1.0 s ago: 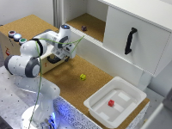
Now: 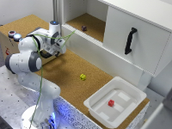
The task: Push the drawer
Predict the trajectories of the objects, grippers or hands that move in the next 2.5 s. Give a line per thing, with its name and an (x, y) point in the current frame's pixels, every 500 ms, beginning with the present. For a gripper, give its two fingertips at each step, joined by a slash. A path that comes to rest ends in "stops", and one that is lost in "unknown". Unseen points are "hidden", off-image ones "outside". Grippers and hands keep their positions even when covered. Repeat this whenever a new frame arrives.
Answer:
wooden drawer with black handle: (37, 49) (36, 47) (34, 46) stops
gripper: (56, 52)/(56, 52) (52, 50)/(52, 50) (49, 48)/(49, 48) (49, 47)/(49, 47) (52, 48)/(50, 47) (53, 43)/(46, 38)

